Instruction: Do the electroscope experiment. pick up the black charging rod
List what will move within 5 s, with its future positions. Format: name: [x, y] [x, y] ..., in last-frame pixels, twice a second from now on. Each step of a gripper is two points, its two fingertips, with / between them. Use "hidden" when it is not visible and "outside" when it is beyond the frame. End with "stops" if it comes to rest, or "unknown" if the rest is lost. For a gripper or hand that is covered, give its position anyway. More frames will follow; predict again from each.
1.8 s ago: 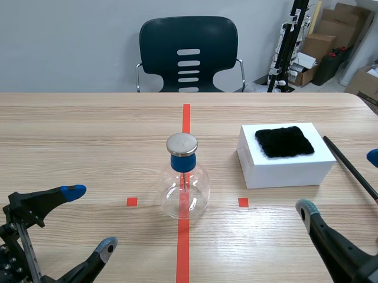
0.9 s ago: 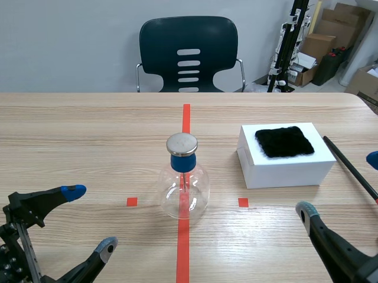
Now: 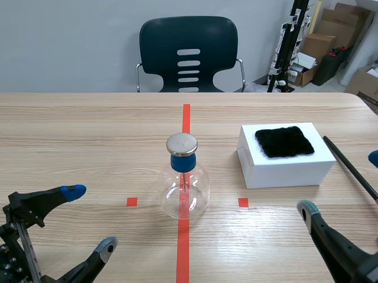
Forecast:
right gripper: [301, 203]/[370, 157] [311, 178]/[374, 141] [322, 160]/[377, 131] [338, 171]/[377, 145] [354, 182]/[377, 158] [364, 192]/[377, 170] [371, 195]/[377, 176] [363, 200]/[377, 182] [355, 205]/[377, 187] [352, 208]/[377, 191] [350, 211]/[377, 194]

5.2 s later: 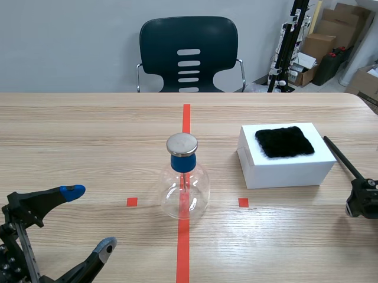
right gripper: [350, 212]/[377, 196] [353, 212]/[377, 196] [354, 211]/[377, 196] [358, 211]/[377, 198] [365, 209]/[377, 200] [369, 208]/[377, 201] [371, 209]/[377, 203] [372, 210]/[377, 205] [372, 208]/[377, 203] stops

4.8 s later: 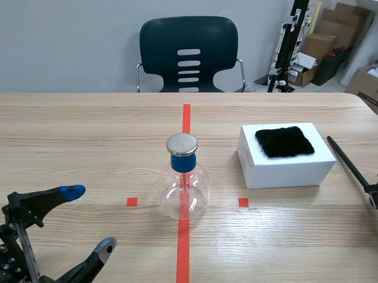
black charging rod: [358, 175] [357, 175] [358, 175] [358, 174] [364, 156] [371, 71] [368, 16] [346, 47] [321, 98] [297, 150] [282, 182]

